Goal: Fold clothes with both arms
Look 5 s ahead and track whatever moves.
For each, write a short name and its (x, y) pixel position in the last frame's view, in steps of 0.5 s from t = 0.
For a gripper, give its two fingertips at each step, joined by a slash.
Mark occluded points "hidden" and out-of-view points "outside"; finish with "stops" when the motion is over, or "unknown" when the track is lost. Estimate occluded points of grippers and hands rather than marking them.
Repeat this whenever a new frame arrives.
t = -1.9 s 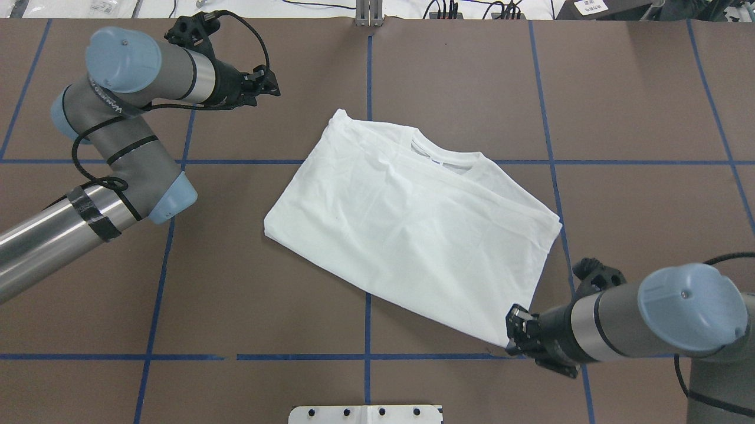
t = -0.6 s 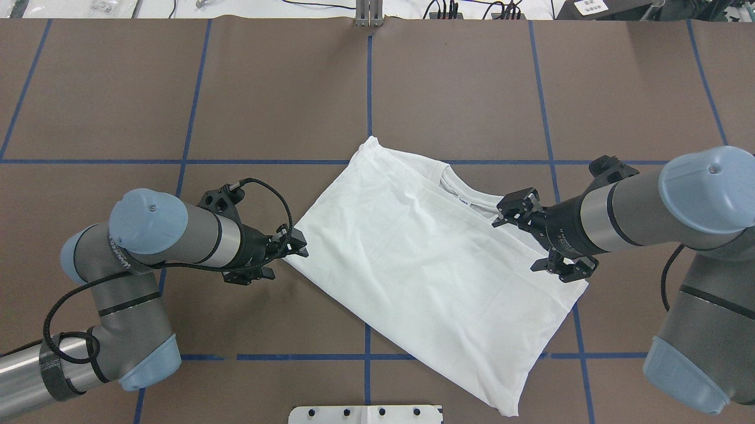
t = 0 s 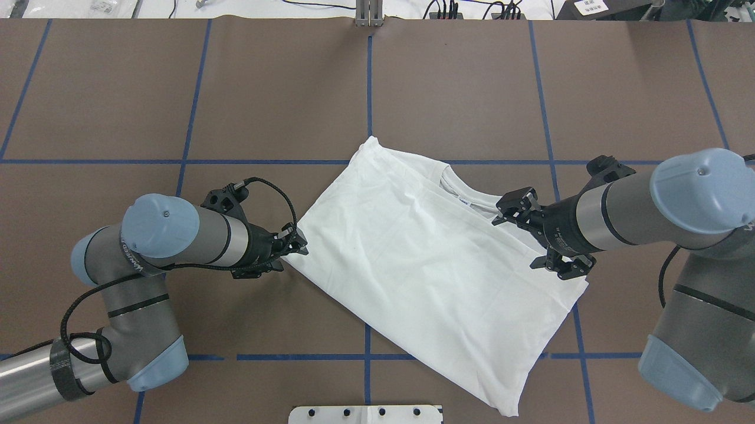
white T-shirt: (435, 269) (435, 269) (418, 260) (380, 218) (373, 205) stops
robot's left gripper: (282, 265)/(306, 250) (288, 257)/(301, 248) (281, 219)/(281, 218) (294, 110)/(294, 110) (293, 87)/(310, 74) (286, 96)/(307, 81) (286, 97)/(307, 82) (285, 97)/(306, 82) (284, 97)/(305, 82) (285, 97)/(306, 81) (286, 117)/(308, 100)
robot's right gripper: (497, 222)/(532, 261) (497, 222)/(532, 261) (495, 221)/(530, 260) (489, 219)/(524, 258) (455, 222)/(488, 258) (423, 260)/(453, 295) (424, 282)/(455, 316) (428, 288)/(459, 322) (433, 292)/(460, 321) (444, 304)/(447, 307) (453, 305)/(455, 307)

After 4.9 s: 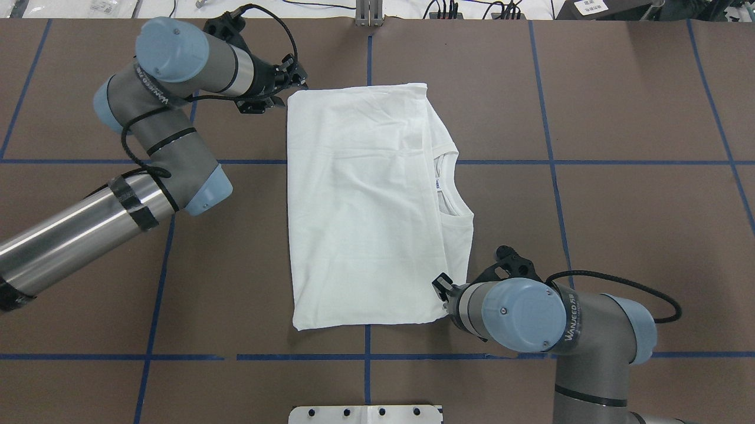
white T-shirt: (374, 207) (379, 213) (381, 216) (383, 218) (386, 224) (393, 236) (399, 248) (404, 219) (391, 192) (389, 184) (388, 183)
robot's left gripper: (285, 103)/(306, 87) (296, 195)/(318, 178) (298, 306)/(322, 287) (301, 349)/(323, 332) (315, 339)/(316, 338) (315, 362)/(316, 361) (317, 335)/(318, 334) (330, 187)/(331, 186) (318, 119)/(319, 119) (241, 62)/(270, 49) (168, 64)/(210, 58)
robot's right gripper: (449, 304)/(450, 306) (460, 306)/(462, 308) (463, 308)/(465, 310) (462, 310)/(464, 312) (461, 314)/(463, 316) (477, 357)/(479, 359) (485, 317)/(487, 320) (464, 193)/(465, 195) (454, 146)/(456, 148) (506, 84)/(532, 99) (576, 64)/(616, 79)

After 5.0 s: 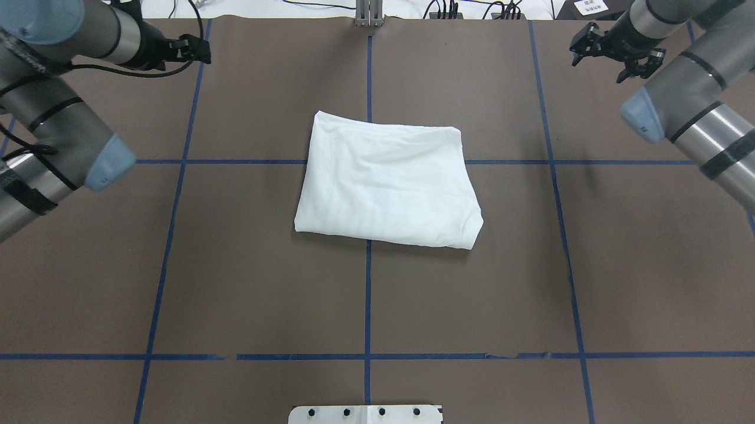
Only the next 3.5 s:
robot's left gripper: (167, 64)/(208, 58) (30, 41)/(76, 53) outside outside outside outside outside outside
robot's right gripper: (577, 64)/(618, 79) (712, 59)/outside outside outside outside (754, 140)/outside (753, 144)/outside (753, 148)/outside

